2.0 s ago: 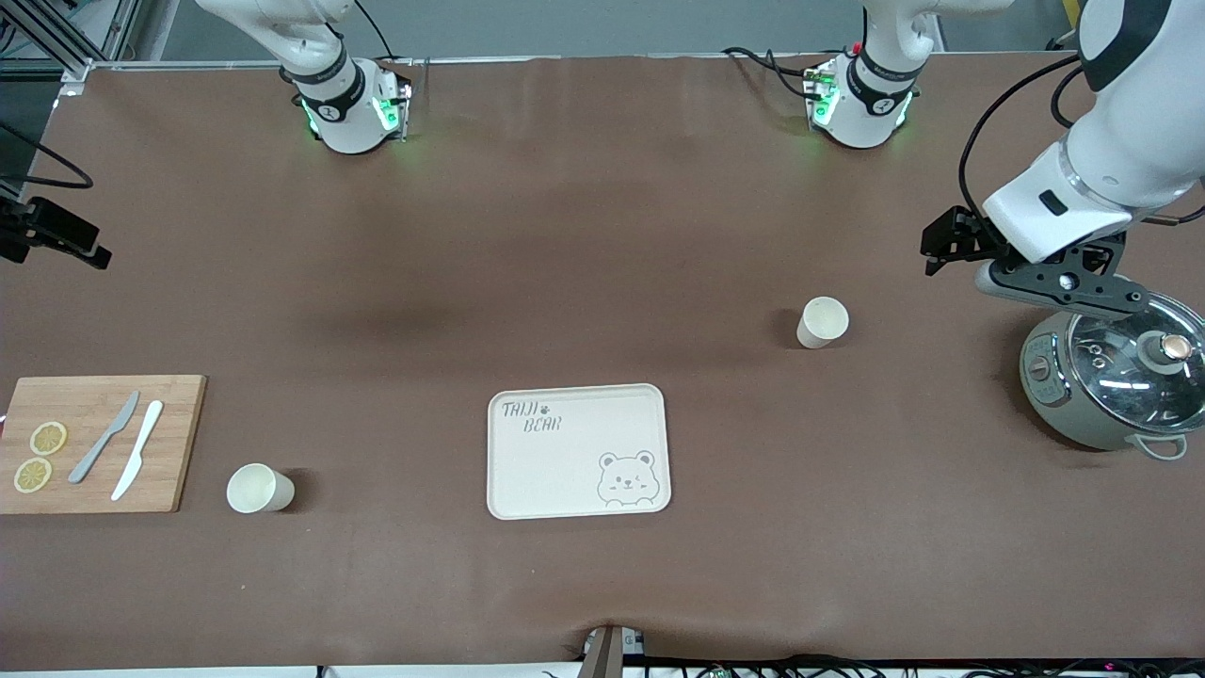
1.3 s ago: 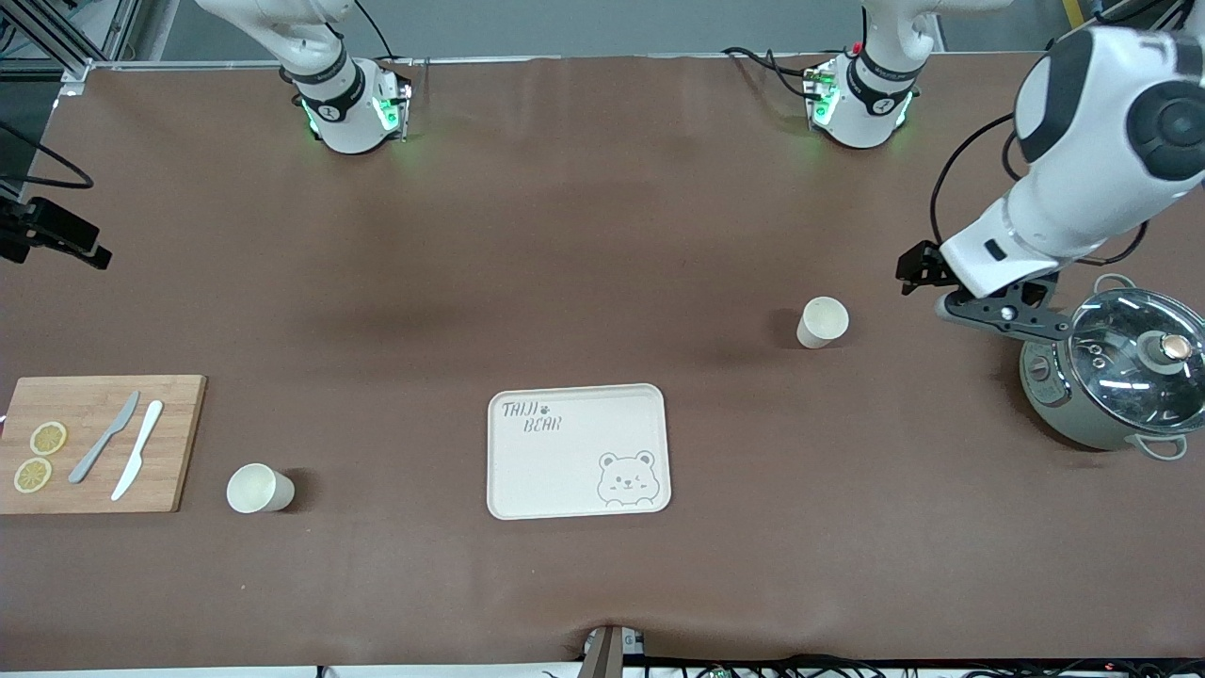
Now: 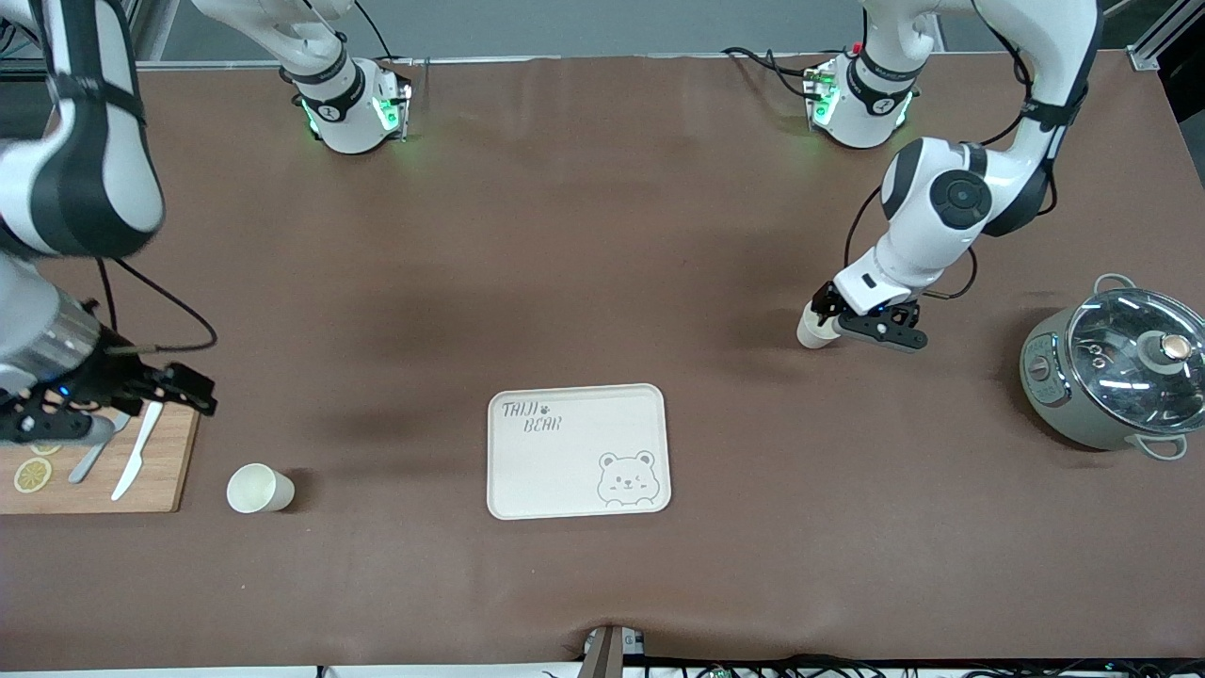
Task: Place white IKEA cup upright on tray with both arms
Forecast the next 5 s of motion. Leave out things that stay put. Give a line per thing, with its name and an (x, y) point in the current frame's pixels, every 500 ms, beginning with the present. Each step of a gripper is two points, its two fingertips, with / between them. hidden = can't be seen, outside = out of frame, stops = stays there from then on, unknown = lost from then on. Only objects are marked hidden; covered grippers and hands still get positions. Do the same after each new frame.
white cup: (823, 322) (823, 322) (823, 322) (823, 322) (823, 322) (803, 339) (704, 360) (655, 393) (621, 413) (618, 414) (627, 409)
white cup: (260, 490) (260, 490) (260, 490) (260, 490) (260, 490) (270, 495) (309, 495) (378, 482) (429, 463) hidden hidden
robot's left gripper: (822, 322)/(874, 335) (813, 327)/(863, 340) (815, 319)/(864, 332) (814, 314)/(862, 327) (826, 324)/(842, 329) (821, 346)/(823, 347) (725, 363)/(727, 363) (674, 395)/(676, 395) (631, 420)/(633, 420) (631, 416)/(633, 416) (647, 411)/(649, 411)
robot's right gripper: (143, 411)/(211, 410) (200, 469)/(259, 469) (240, 477)/(293, 477) (259, 480)/(309, 480) (272, 488)/(296, 486) (285, 494)/(287, 494) (324, 499)/(327, 499) (392, 485)/(395, 486) (467, 462)/(469, 463) (509, 453)/(512, 454) (520, 448)/(524, 449)

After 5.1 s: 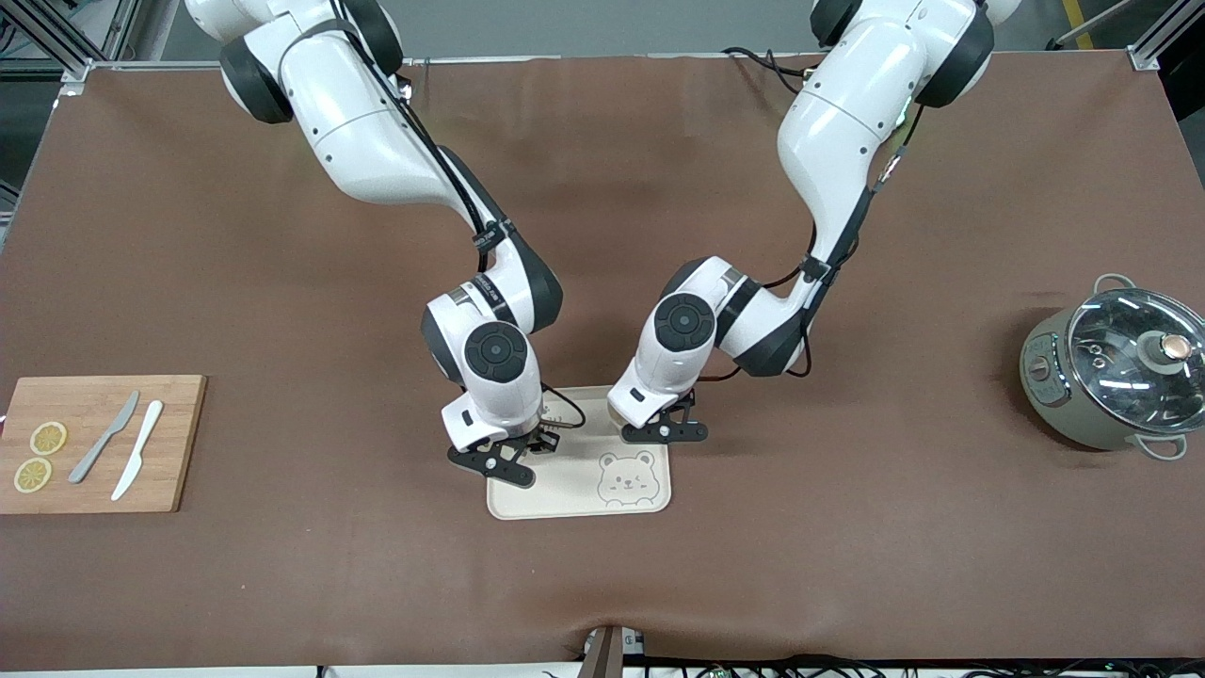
robot's left gripper: (648, 411)/(649, 411) (638, 412)/(666, 409) (630, 408)/(681, 402) (666, 405)/(724, 402) (760, 398)/(824, 402) (908, 381)/(976, 391) (985, 341)/(1048, 354) (962, 335)/(1026, 345) (927, 307)/(994, 315) (935, 252)/(1008, 261) (981, 248)/(1061, 258)
robot's right gripper: (520, 448)/(524, 449) (501, 446)/(537, 458) (461, 450)/(512, 471) (382, 464)/(436, 484) (276, 487)/(336, 498) (169, 488)/(237, 491) (92, 453)/(163, 455) (58, 370)/(134, 370) (52, 314)/(130, 314) (46, 303)/(124, 303) (41, 302)/(120, 303)

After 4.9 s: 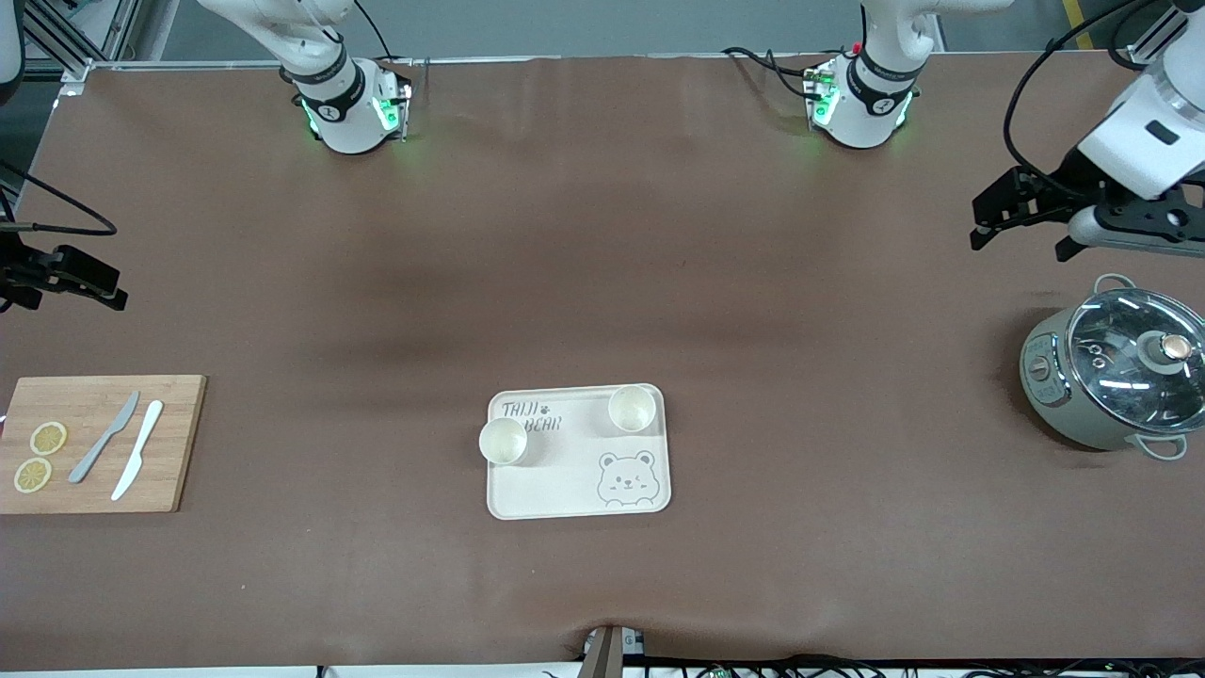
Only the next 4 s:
robot's left gripper: (975, 246)/(1054, 256) (984, 256)/(1064, 265) (986, 269)/(1068, 279) (980, 276)/(1060, 287) (966, 274)/(1046, 285) stops

